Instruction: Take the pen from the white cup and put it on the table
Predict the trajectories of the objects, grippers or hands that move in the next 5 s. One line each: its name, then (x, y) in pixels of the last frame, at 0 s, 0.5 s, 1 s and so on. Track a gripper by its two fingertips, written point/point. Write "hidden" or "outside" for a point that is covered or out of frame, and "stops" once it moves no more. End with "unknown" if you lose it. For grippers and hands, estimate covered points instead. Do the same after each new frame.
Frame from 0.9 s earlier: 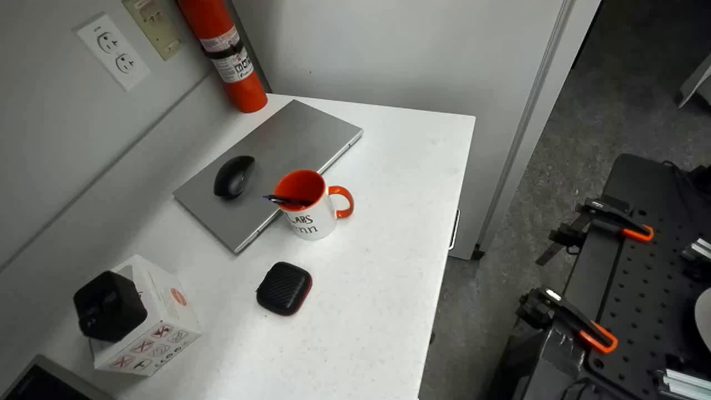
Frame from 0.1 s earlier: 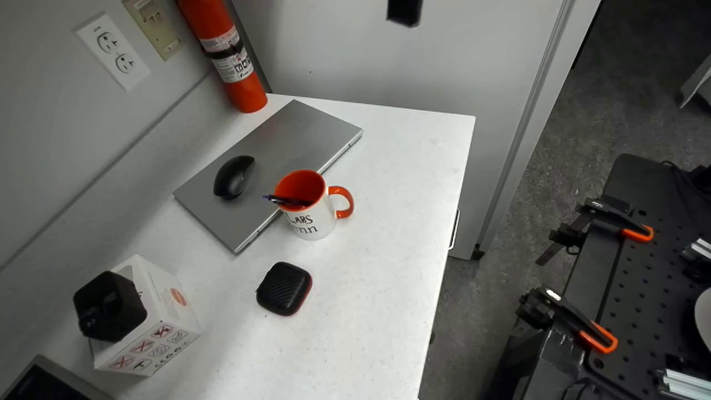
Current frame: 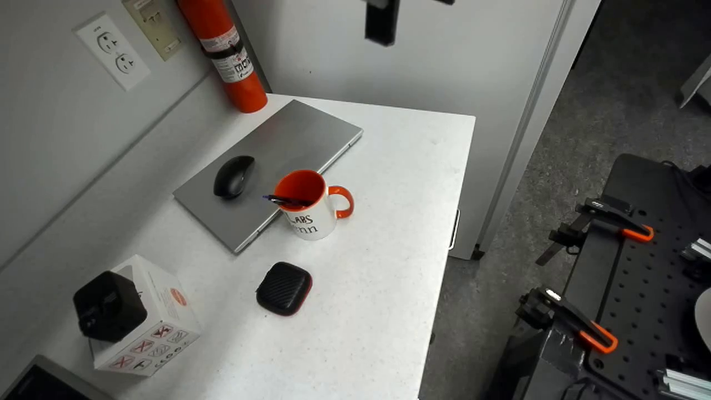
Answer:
black pen: (292, 202) (292, 202) (292, 202) (292, 202) (292, 202) (292, 202) (292, 202) (292, 202) (293, 203) (290, 198) (280, 173)
gripper: (441, 1)/(384, 37) (387, 53)/(335, 91) (372, 84)/(326, 123) (326, 134)/(292, 172) (307, 146)/(275, 183) (302, 159)/(274, 197) (290, 174)/(265, 212) (282, 187)/(263, 219) (273, 195)/(268, 204) (269, 185)/(266, 190) (246, 145)/(242, 150)

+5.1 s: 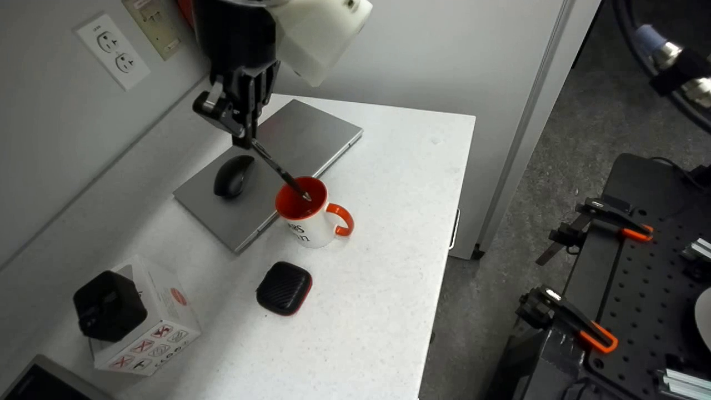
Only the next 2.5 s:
black pen: (279, 170) (348, 171) (396, 191) stops
gripper: (249, 139)/(245, 144) (333, 135)/(329, 140) (374, 173)/(371, 177) (371, 177)/(366, 183) (374, 165)/(351, 186) (376, 159)/(345, 186)

